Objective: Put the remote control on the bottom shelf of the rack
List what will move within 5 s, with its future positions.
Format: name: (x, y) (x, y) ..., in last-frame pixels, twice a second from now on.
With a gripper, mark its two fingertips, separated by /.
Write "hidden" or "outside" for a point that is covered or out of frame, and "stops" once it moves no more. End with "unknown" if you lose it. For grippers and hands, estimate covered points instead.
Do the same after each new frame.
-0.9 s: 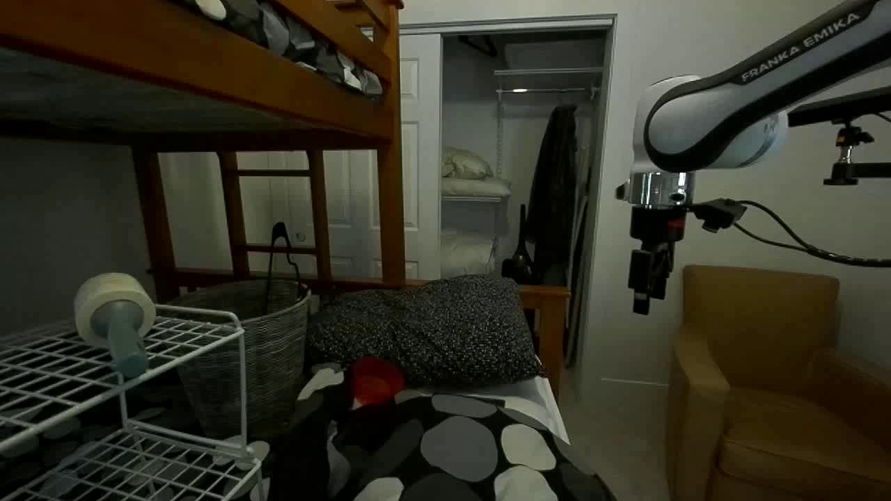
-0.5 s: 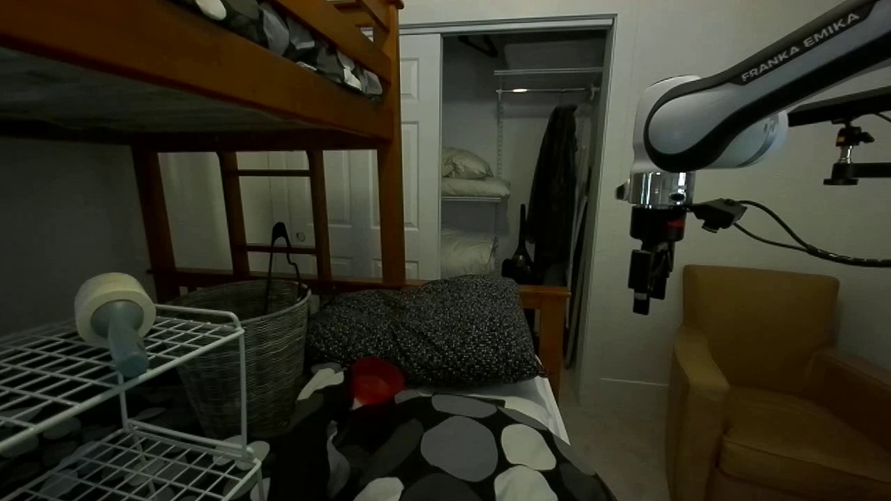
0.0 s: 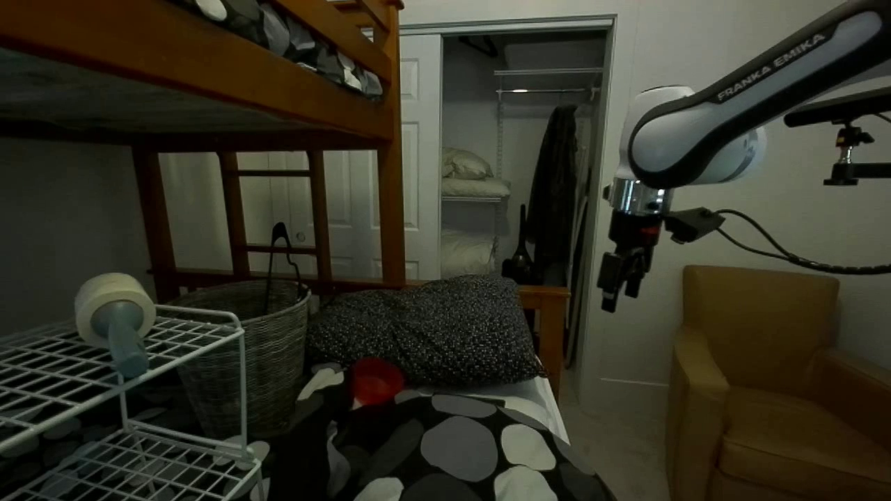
black remote control: (466, 397) (466, 397) (466, 397) (466, 397) (466, 397) (466, 397) (464, 395) (463, 379) (464, 339) (440, 307) (442, 363)
gripper: (629, 296)/(608, 311) (551, 326)/(539, 349) (530, 328)/(522, 351) (524, 351)/(518, 369) (501, 381)/(498, 403) (497, 390)/(492, 412) (490, 405)/(487, 418) (475, 387)/(474, 399) (506, 336)/(511, 347) (476, 303)/(490, 313) (466, 372)/(494, 378)

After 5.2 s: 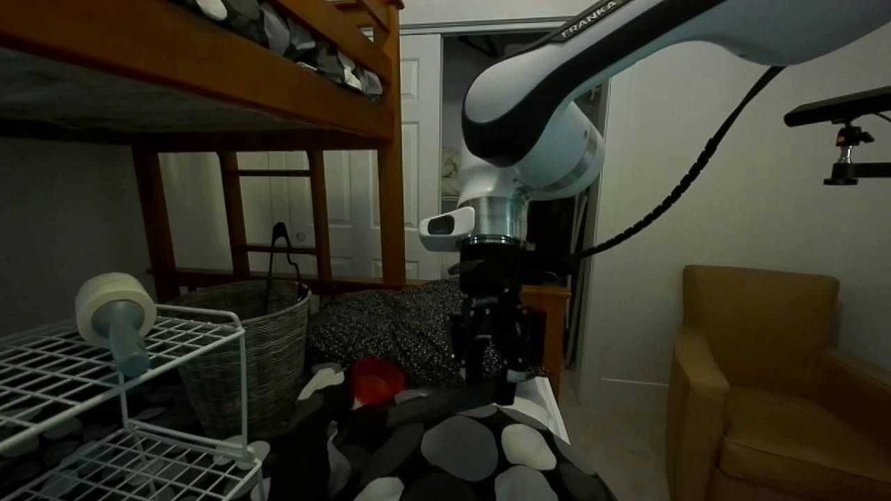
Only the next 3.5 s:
black remote control: (448, 402) (417, 424) (320, 480) (269, 480) (234, 464) (193, 458) (166, 472) (138, 485)
gripper: (478, 403)/(507, 408) (465, 415)/(492, 423) (368, 472)/outside (349, 470)/outside (326, 450)/(314, 484) (221, 489)/outside (185, 485)/outside (183, 459)/outside

